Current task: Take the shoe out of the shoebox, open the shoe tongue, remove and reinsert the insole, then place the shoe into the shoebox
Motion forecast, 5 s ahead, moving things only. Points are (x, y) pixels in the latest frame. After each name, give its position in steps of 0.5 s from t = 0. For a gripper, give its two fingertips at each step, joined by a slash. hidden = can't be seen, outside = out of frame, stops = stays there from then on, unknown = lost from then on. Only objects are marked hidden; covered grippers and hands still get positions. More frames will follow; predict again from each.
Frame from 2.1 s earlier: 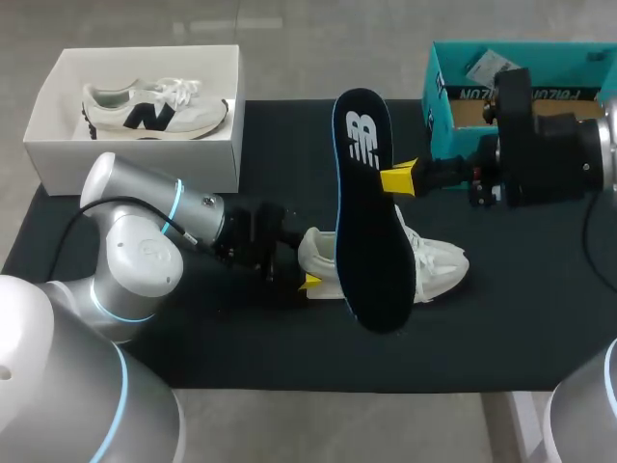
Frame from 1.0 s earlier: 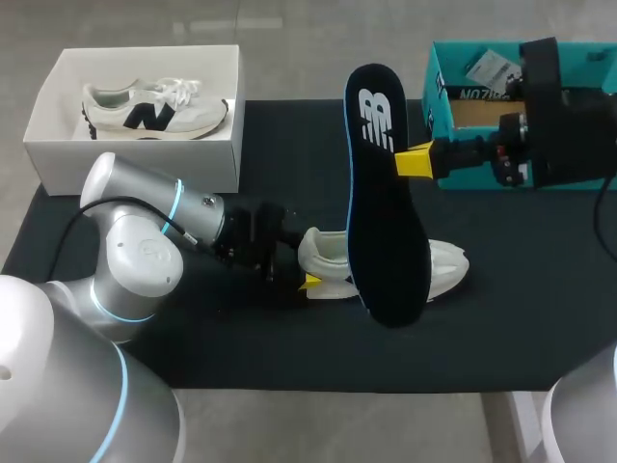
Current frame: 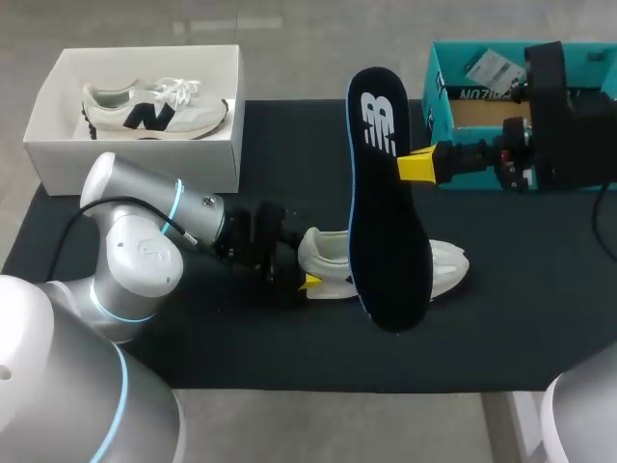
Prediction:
robot's left gripper: (317, 256)/(319, 282) (313, 252)/(315, 282) (316, 249)/(316, 285) (317, 247)/(321, 285) (316, 246)/(319, 285) (311, 236)/(313, 276) (305, 227)/(307, 268) (305, 228)/(307, 270) (307, 227)/(309, 269) (317, 219)/(316, 261) (341, 203)/(343, 244)

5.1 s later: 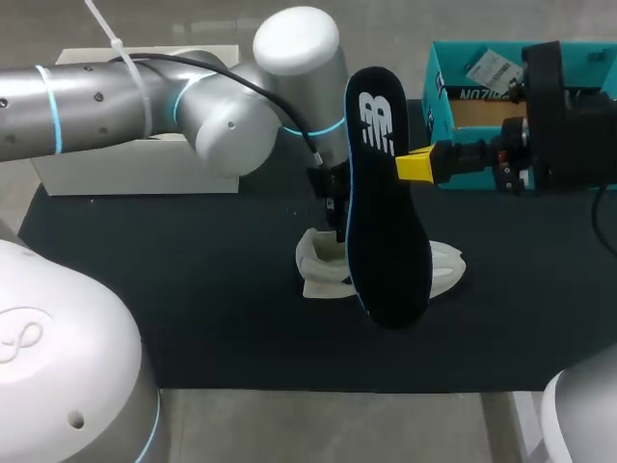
white sneaker: (379, 264) (379, 264) (379, 264) (375, 256) (362, 241) (347, 233) (345, 222) (342, 220) (342, 227) (343, 230) (345, 232)
robot's left gripper: (348, 200)/(350, 240) (371, 217)/(372, 246) (366, 236)/(366, 238) (368, 234)/(368, 236) (353, 211)/(352, 211) (348, 208)/(346, 208) (356, 200)/(355, 200) (360, 201)/(359, 201) (354, 205)/(353, 205) (353, 210)/(351, 209) (365, 215)/(350, 210)

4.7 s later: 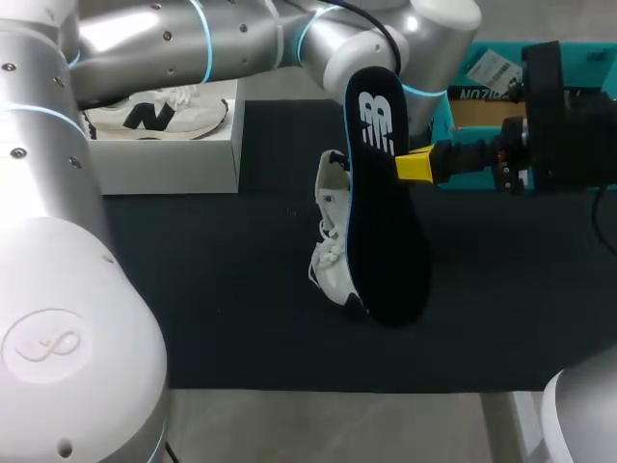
black and blue insole: (385, 201) (385, 201) (385, 201) (385, 201) (385, 201) (385, 201) (411, 174) (437, 146) (449, 125) (440, 114) (430, 102)
robot's left gripper: (355, 211)/(354, 210) (376, 210)/(348, 203) (394, 180)/(346, 173) (403, 141)/(355, 145) (414, 127)/(367, 135) (414, 129)/(367, 137) (425, 86)/(380, 112) (404, 80)/(365, 110) (393, 65)/(365, 102) (402, 61)/(381, 99) (407, 64)/(393, 103)
robot's right gripper: (398, 170)/(398, 170) (398, 170)/(398, 170) (398, 170)/(398, 170) (398, 170)/(398, 170) (398, 170)/(398, 170) (398, 170)/(398, 170) (413, 137)/(414, 137) (459, 106)/(459, 106) (488, 93)/(488, 94) (485, 81)/(486, 82) (453, 60)/(454, 61)

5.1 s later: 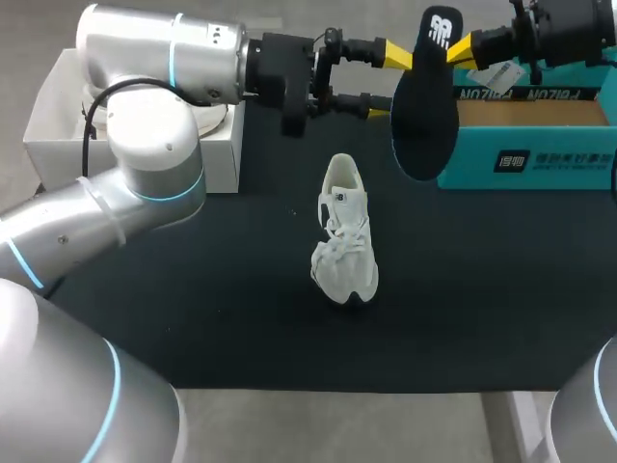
black and blue insole: (428, 99) (422, 95) (416, 91) (411, 91) (405, 87) (392, 82) (380, 84) (377, 91) (376, 95) (368, 96) (362, 96)
robot's left gripper: (409, 65)/(396, 105) (417, 78)/(404, 116) (419, 94)/(415, 108) (413, 102)/(413, 104) (410, 100)/(410, 102) (395, 95)/(394, 97) (380, 91)/(380, 93) (380, 97)/(380, 99) (381, 104)/(381, 106) (365, 102)/(365, 104) (364, 102)/(363, 104)
robot's right gripper: (447, 58)/(447, 59) (434, 45)/(434, 46) (427, 46)/(427, 47) (427, 51)/(428, 52) (423, 22)/(431, 53) (428, 32)/(439, 73) (431, 48)/(438, 86) (436, 54)/(450, 92) stops

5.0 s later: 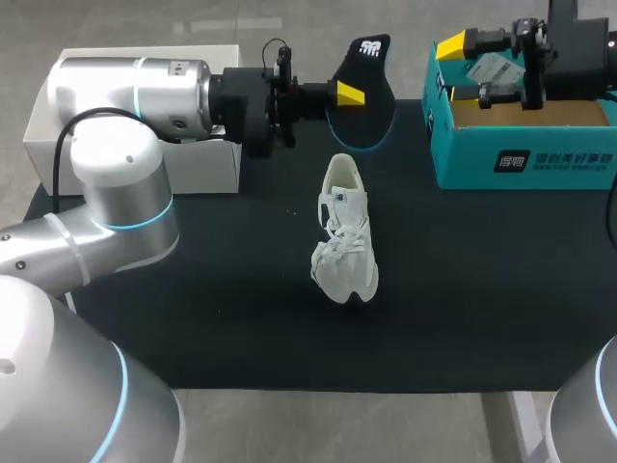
black and blue insole: (362, 96) (362, 103) (362, 103) (362, 98) (363, 99) (364, 100) (363, 113) (365, 118) (366, 125) stops
robot's left gripper: (364, 102)/(363, 104) (363, 105)/(363, 107) (361, 99)/(361, 102) (361, 91)/(361, 94) (364, 77)/(365, 78) (363, 77)/(364, 77) (362, 81)/(362, 80) (365, 82)/(365, 80) (367, 90)/(367, 88) stops

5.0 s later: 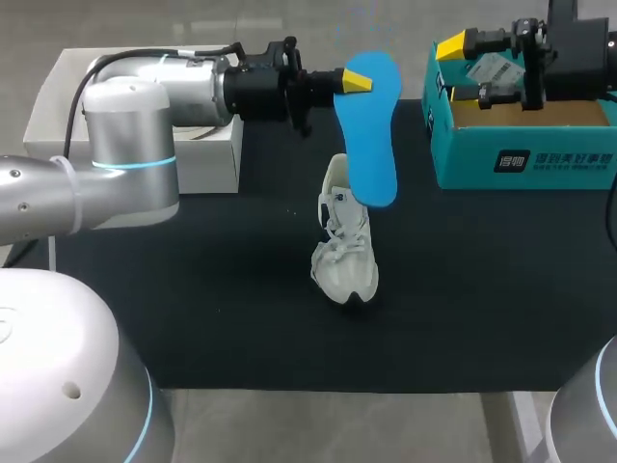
robot's right gripper: (436, 57)/(450, 94) (398, 33)/(431, 76) (367, 16)/(421, 47) (359, 29)/(426, 46) (345, 58)/(412, 61) (345, 60)/(412, 62) (346, 61)/(414, 63) (346, 61)/(413, 63) (356, 53)/(421, 67) (398, 60)/(454, 90) (428, 58)/(468, 100)

